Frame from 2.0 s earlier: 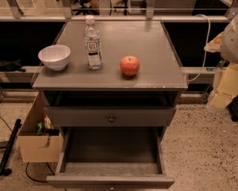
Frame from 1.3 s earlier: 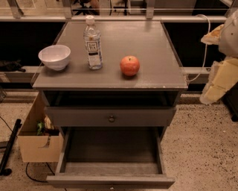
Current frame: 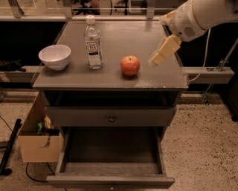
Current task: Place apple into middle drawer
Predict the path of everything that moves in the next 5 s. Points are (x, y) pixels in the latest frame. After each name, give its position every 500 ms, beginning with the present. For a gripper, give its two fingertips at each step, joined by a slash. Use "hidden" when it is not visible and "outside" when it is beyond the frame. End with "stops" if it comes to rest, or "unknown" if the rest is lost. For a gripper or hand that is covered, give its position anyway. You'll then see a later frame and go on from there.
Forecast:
robot gripper with yellow fingers: (151, 64)/(160, 19) (141, 64)/(151, 28) (135, 65)/(144, 35) (133, 70)/(141, 41) (133, 75)/(140, 45) (130, 75)/(137, 44) (128, 75)/(135, 45) (128, 77)/(135, 48) (128, 77)/(134, 51) (127, 77)/(132, 55) (127, 75)/(131, 57)

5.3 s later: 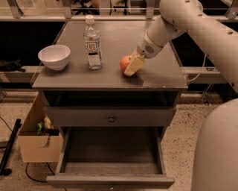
red apple: (129, 65) (130, 64) (131, 62) (140, 65) (148, 79) (153, 93) (146, 99) (127, 127) (119, 148) (119, 150) (125, 147)
robot gripper with yellow fingers: (127, 74)/(130, 59) (127, 73)/(130, 58) (128, 72)/(131, 56) (136, 77)/(140, 55) (143, 93)/(148, 68) (147, 107)/(152, 80) (139, 113)/(147, 87) (119, 140)/(128, 117) (112, 160)/(121, 138) (113, 162)/(121, 141) (119, 157)/(126, 137)

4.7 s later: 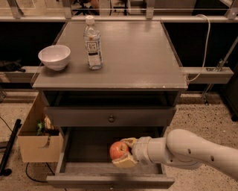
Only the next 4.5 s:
red apple: (119, 151) (130, 146) (134, 146) (131, 148) (127, 150) (123, 151) (122, 153) stops
robot gripper with yellow fingers: (113, 162)/(120, 141) (124, 156)/(131, 136) (128, 156)/(134, 137) (126, 157)/(132, 139) (122, 158)/(128, 141) (118, 159)/(124, 142) (118, 161)/(123, 145) stops

